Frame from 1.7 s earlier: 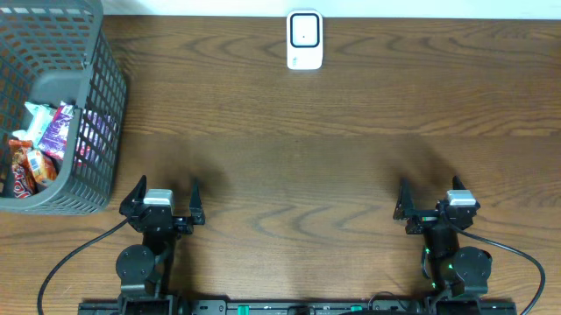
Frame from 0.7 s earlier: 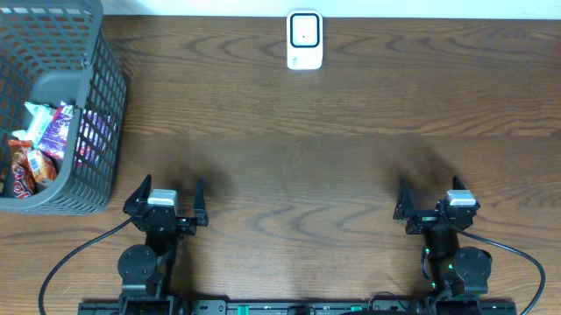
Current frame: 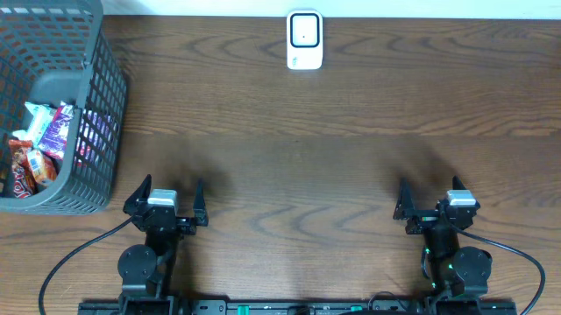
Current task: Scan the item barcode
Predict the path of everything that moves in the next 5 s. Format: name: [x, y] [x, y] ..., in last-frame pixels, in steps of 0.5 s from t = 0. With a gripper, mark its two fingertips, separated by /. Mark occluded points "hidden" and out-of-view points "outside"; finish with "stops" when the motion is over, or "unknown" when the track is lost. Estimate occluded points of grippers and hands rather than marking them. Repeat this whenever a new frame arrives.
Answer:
robot's left gripper: [152, 176]/[199, 181] [152, 176]/[199, 181] [152, 176]/[199, 181] [152, 176]/[199, 181] [183, 166]/[230, 194] [124, 104]/[191, 126] [121, 18]/[179, 28] outside/[4, 9] outside/[26, 58] [37, 166]/[62, 130] [70, 164]/[85, 142]

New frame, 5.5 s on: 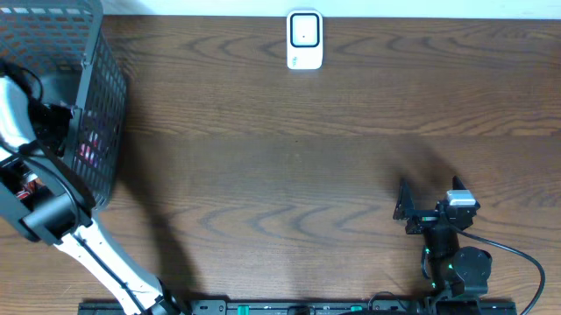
purple square packet: [77, 136] [82, 116] [82, 116] [84, 114] [87, 112] [108, 97] [156, 65] [205, 47] [257, 88] [309, 129] [309, 129]
robot's left gripper: [82, 147]/[82, 146] outside outside/[12, 66] [51, 147]/[69, 109] [86, 123]/[87, 119] [58, 116]/[59, 113] [3, 48]/[5, 43] [215, 48]/[219, 47] [287, 94]/[290, 94] [292, 119]/[324, 125] [117, 3]/outside

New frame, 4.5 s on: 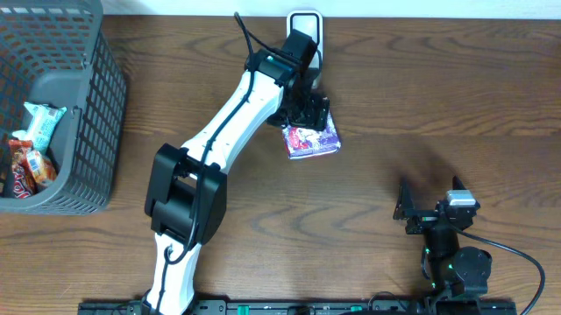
purple square packet: [309, 129] [309, 129] [309, 129] [309, 129] [309, 129] [309, 129] [309, 129] [309, 129] [309, 129] [318, 130] [330, 131]
small orange packet: [41, 166] [41, 166] [41, 166] [41, 166] hidden hidden hidden [228, 86] [254, 109] [283, 125] [292, 125]
robot's left gripper: [292, 119]/[324, 125] [117, 3]/outside outside/[6, 75] [0, 152]/[39, 122] [32, 170]/[61, 152] [52, 153]/[55, 151] outside [223, 55]/[227, 54] [255, 110]/[259, 109] [287, 116]/[290, 116] [289, 118]/[292, 119]

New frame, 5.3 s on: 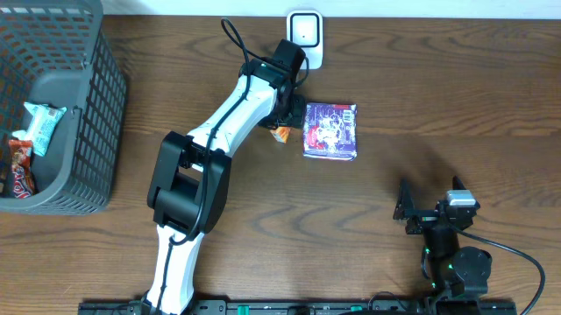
grey plastic basket: [54, 105] [54, 105] [49, 105] [39, 101] [39, 101] [39, 101] [50, 102] [60, 102] [67, 102] stops
teal packet: [41, 127] [41, 127] [34, 127] [25, 125] [25, 125] [25, 125] [41, 125] [58, 124] [67, 124] stops
red candy bar: [21, 169] [21, 169] [14, 167] hidden hidden hidden hidden hidden [49, 164] hidden hidden
robot's left gripper: [277, 119]/[299, 121] [265, 75]/[277, 75] [118, 52]/[150, 40] [30, 20]/[58, 0] [4, 67]/[14, 57] [50, 69]/[51, 68] [76, 77]/[77, 76] [100, 82]/[101, 81] [96, 57]/[97, 56] [86, 29]/[87, 28] [111, 36]/[113, 35]

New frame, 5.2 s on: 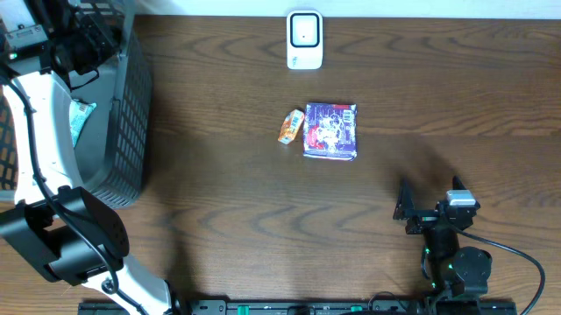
teal packet: [72, 123] [76, 122] [76, 122] [76, 122] [76, 122] [76, 123] [78, 119] [52, 48] [198, 50] [250, 87] [266, 127]
robot's left gripper: [121, 33]/[122, 32] [92, 37]/[96, 32] [20, 69]/[38, 39] [32, 104]/[67, 84] [56, 118]/[92, 112] [67, 113]/[89, 113] [77, 111]/[80, 111] [14, 9]/[18, 6] [210, 29]/[214, 28] [262, 85]/[266, 84] [258, 110]/[276, 108]

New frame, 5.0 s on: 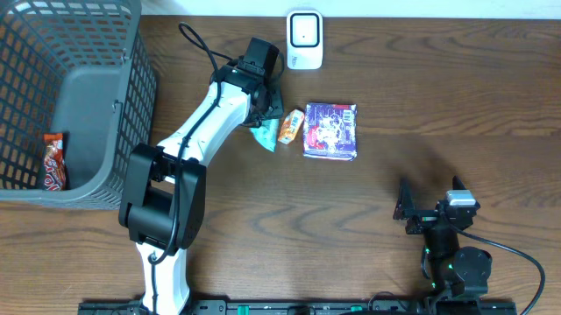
red candy bar: [53, 162] hidden hidden hidden hidden hidden [56, 137] [33, 53] [170, 22] [223, 76] [243, 146]
robot's left gripper: [258, 110]/[276, 108] [219, 25]/[256, 20] [16, 46]/[63, 26] [6, 117]/[49, 103] [34, 153]/[72, 147] [51, 163]/[74, 160] [65, 157]/[66, 156] [14, 26]/[17, 25] [195, 28]/[197, 28] [251, 98]/[253, 99] [242, 116]/[259, 116]

